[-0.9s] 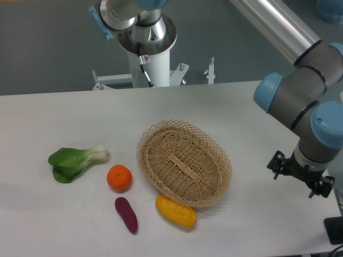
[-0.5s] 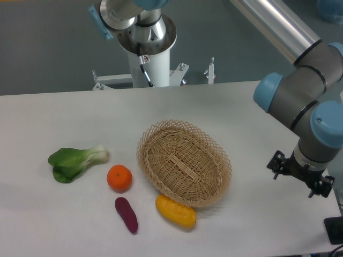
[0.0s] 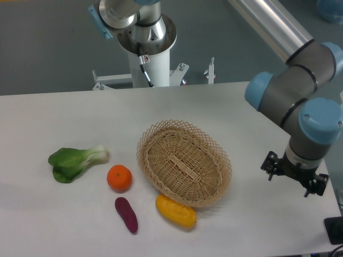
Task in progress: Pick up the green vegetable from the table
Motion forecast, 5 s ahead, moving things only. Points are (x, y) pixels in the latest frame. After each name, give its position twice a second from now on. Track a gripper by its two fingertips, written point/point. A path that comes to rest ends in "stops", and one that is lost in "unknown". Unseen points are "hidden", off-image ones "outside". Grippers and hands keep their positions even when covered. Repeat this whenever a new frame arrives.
green bok choy: (76, 163) (76, 163) (76, 163) (76, 163) (76, 163) (76, 163) (76, 163) (76, 163) (75, 165) (75, 168) (86, 170)
gripper: (304, 195)/(272, 179) (277, 190)/(244, 177) (209, 194)/(179, 178) (151, 184)/(126, 164) (110, 171)/(91, 149) (101, 169)/(85, 148) (99, 165)/(84, 144) (97, 166)/(81, 146) (93, 167)/(82, 153) (86, 162)/(82, 157) (94, 162)/(89, 158)

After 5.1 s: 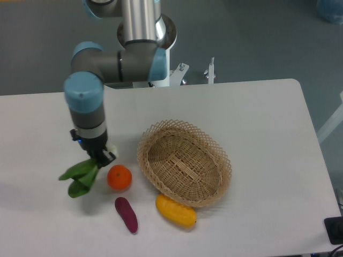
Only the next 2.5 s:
green bok choy: (88, 171) (123, 185) (167, 199) (204, 200) (238, 200) (272, 201)
gripper: (100, 164)/(95, 160) (137, 175)/(131, 171) (177, 187)/(170, 183) (228, 187)/(220, 183) (269, 190)/(261, 186) (284, 190)/(278, 186)

